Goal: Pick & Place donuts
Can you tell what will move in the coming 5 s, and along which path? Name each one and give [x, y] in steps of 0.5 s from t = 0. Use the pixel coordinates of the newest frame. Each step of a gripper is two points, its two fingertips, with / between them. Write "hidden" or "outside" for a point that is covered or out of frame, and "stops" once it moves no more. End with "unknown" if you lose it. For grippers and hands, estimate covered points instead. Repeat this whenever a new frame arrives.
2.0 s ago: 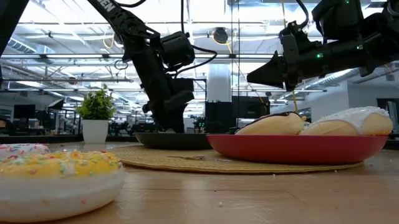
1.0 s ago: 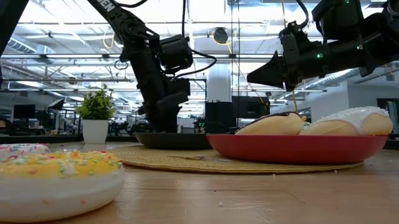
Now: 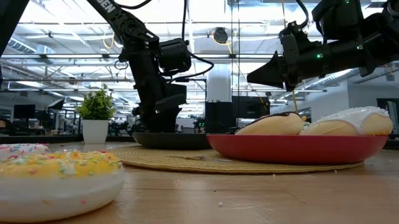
robot's left gripper: [162, 142]/[173, 143] [172, 106]/[180, 98] [130, 91]/[114, 71] outside outside outside outside outside outside outside outside

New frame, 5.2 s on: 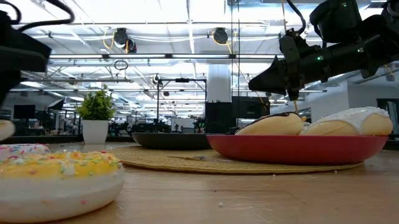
yellow iced donut: [1, 131] [69, 135] [132, 125] [156, 121] [152, 122] [150, 129] [149, 138] [152, 137] [154, 136] [157, 136] hidden
black plate: [178, 141] [178, 141] [178, 141] [178, 141] [178, 141] [177, 139] [175, 138] [172, 141] stops
robot's left gripper: outside [53, 132]/[71, 136] [137, 131]/[151, 126] [144, 125]/[158, 122] [139, 124]/[152, 123] [141, 134]/[153, 135] [139, 139]/[153, 139] [138, 143]/[152, 140] [137, 143]/[153, 139] [143, 142]/[159, 137] [159, 137]/[175, 127]

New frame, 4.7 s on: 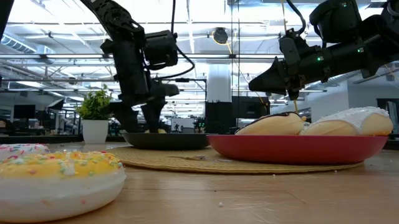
robot's left gripper: [141, 142]/[157, 138] [159, 137]/[175, 127] [166, 103]/[178, 90] outside outside outside [21, 77]/[5, 71] [56, 85]/[41, 82] [39, 109]/[41, 114] [32, 137]/[21, 144] [28, 133]/[14, 134]

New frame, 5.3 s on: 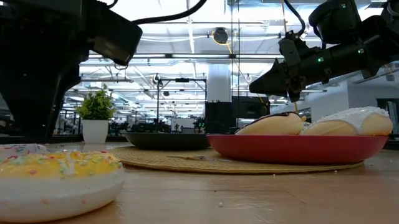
white sprinkled donut: [19, 156] [19, 156] [19, 156] [19, 156] [19, 156] [20, 154] [22, 152] [83, 123] [140, 89] [155, 44] [142, 14]
robot's left gripper: [50, 137]/[43, 139] [38, 136]/[35, 140] [18, 163]/[11, 171] [19, 165]/[11, 173] [21, 166]/[12, 174] [27, 169]/[20, 174] [29, 166]/[22, 169] [92, 119]/[90, 120] [145, 107]/[147, 106] [166, 45]/[170, 43] [142, 24]/[146, 22]
robot's right gripper: [249, 88]/[250, 90] [249, 88]/[250, 90] [249, 88]/[250, 90] [249, 89]/[250, 90] [249, 89]/[250, 90] [249, 89]/[250, 90] [249, 89]/[250, 90] [249, 89]/[250, 90] [249, 86]/[250, 87] [283, 73]/[282, 75] [301, 63]/[299, 66]

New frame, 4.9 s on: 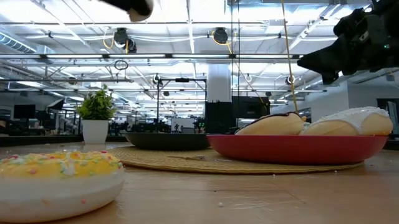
white sprinkled donut: [141, 9] [146, 36] [150, 63] [169, 64] [190, 90] [195, 121] [199, 132] hidden hidden hidden hidden
robot's left gripper: [147, 17]/[152, 15] [131, 62]/[135, 61] [158, 67]/[159, 65] [169, 67]/[171, 63] [197, 95]/[199, 93] [199, 129]/[202, 129] [202, 138]/[205, 138] [200, 138]/[208, 138] [203, 115]/[213, 111] [211, 95]/[222, 87] [233, 69]/[241, 46]
robot's right gripper: [299, 61]/[298, 63] [300, 79]/[300, 80] stops

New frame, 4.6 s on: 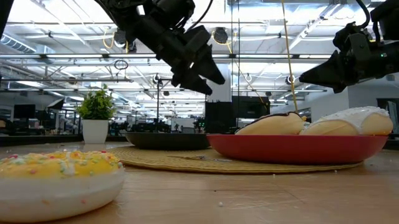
yellow sprinkled donut: [50, 186] [50, 186] [50, 186] [50, 186] [50, 186] [50, 186] [50, 186] [50, 186] [50, 186] [46, 187] [42, 188]
robot's left gripper: [213, 93]/[224, 84] [240, 56]/[245, 30] [255, 10]/outside [251, 4]/outside [257, 6]/outside outside outside [133, 66]/outside [135, 133]/[10, 157] [128, 164]/outside [111, 169]/outside

